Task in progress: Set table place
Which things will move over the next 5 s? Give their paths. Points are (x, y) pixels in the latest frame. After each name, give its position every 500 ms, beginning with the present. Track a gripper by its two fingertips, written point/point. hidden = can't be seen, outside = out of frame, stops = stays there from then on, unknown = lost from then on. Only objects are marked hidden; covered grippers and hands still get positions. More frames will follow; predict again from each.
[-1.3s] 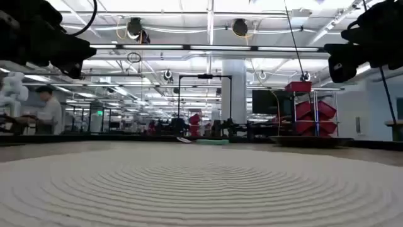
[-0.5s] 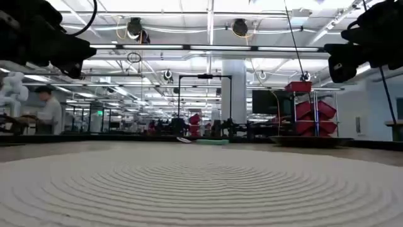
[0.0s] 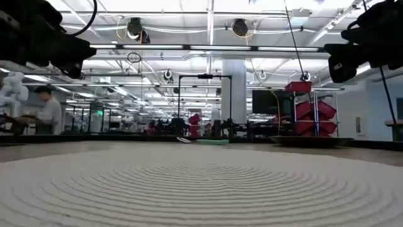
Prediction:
left gripper: (95, 50)/(96, 52) (95, 50)/(96, 52) (95, 50)/(96, 52) (95, 50)/(96, 52) outside outside outside outside outside outside (137, 51)/(159, 52)

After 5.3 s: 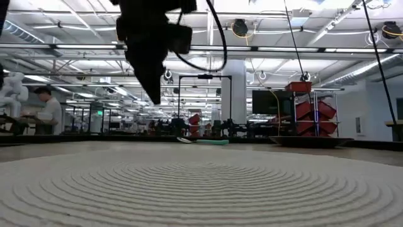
round cream woven placemat: (203, 180) (203, 180) (202, 180) (203, 176) (205, 165) (207, 153) (206, 152) (211, 161) stops
left gripper: (156, 104)/(159, 103) (156, 122)/(159, 121) (156, 139)/(159, 139) (162, 139)/(166, 138) (179, 110)/(183, 109) (172, 113)/(175, 113) (170, 113)/(173, 112) (156, 95)/(158, 95) (126, 29)/(128, 28) (117, 23)/(119, 20) (129, 31)/(131, 29)
right gripper: outside outside outside outside outside outside outside outside outside (260, 10)/(262, 12) (278, 41)/(284, 43)

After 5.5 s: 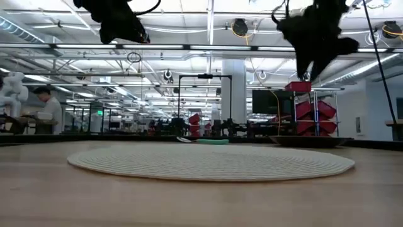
dark shallow plate: (310, 141) (310, 141) (310, 141) (310, 141) (310, 141) (310, 141) (308, 141) (306, 137) (296, 127) (261, 99) (216, 89)
left gripper: (147, 43)/(149, 41) (142, 48)/(144, 46) (139, 50)/(141, 48) (138, 57)/(140, 55) (139, 74)/(141, 72) (139, 84)/(142, 83) (139, 84)/(142, 83) (139, 84)/(142, 83) (140, 85)/(142, 83) (132, 82)/(135, 80) (94, 64)/(97, 62)
right gripper: (300, 79)/(312, 81) (311, 104)/(331, 105) (313, 115)/(330, 116) (322, 126)/(335, 131) (320, 131)/(329, 143) (316, 132)/(324, 145) (311, 138)/(314, 144) (314, 136)/(317, 140) (312, 124)/(315, 128) (292, 94)/(294, 99) (264, 88)/(266, 93)

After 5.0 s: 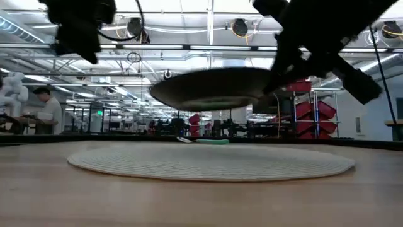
dark shallow plate: (216, 89) (196, 126) (202, 132) (206, 137) (210, 142) stops
left gripper: (94, 64)/(97, 62) (38, 46)/(41, 44) (40, 44)/(44, 43) (36, 46)/(39, 45) (29, 49)/(33, 47) (23, 53)/(27, 51) (25, 53)/(29, 51) (26, 51)/(31, 49) (25, 50)/(29, 49) (29, 52)/(33, 50) (31, 52)/(35, 50)
right gripper: (264, 88)/(266, 93) (253, 119)/(255, 124) (254, 122)/(262, 131) outside outside outside outside outside outside outside outside

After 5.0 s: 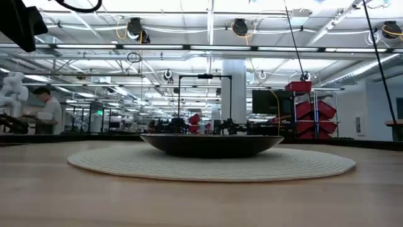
green plastic cup: hidden hidden (301, 80) (253, 102) (236, 111) (238, 115) (235, 118) (237, 122) stops
left gripper: (31, 52)/(35, 50) (39, 48)/(43, 46) (48, 48)/(52, 46) (52, 61)/(56, 59) (52, 63)/(56, 61) (49, 62)/(54, 61) (47, 62)/(51, 61) (47, 62)/(51, 61) (49, 62)/(54, 61) (60, 60)/(64, 58) (69, 47)/(73, 45)
right gripper: outside outside (298, 71)/(295, 73) (252, 96)/(249, 98) (236, 106)/(233, 108) (237, 111)/(235, 112) (233, 113)/(230, 115) (236, 116)/(233, 118) (238, 101)/(234, 101) (241, 59)/(238, 57) (237, 26)/(234, 25)

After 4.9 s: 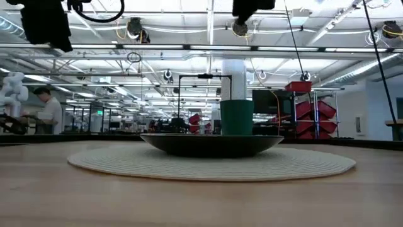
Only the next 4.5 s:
left gripper: (68, 52)/(72, 50) (72, 26)/(76, 24) (73, 27)/(77, 25) (78, 44)/(82, 41) (81, 56)/(84, 54) stops
right gripper: (240, 25)/(237, 24) (224, 31)/(221, 29) (208, 78)/(205, 78) (207, 120)/(200, 118) (207, 132)/(198, 131) (210, 143)/(203, 143) (212, 143)/(208, 143) (212, 101)/(209, 100) (218, 135)/(210, 132) (221, 140)/(214, 139)

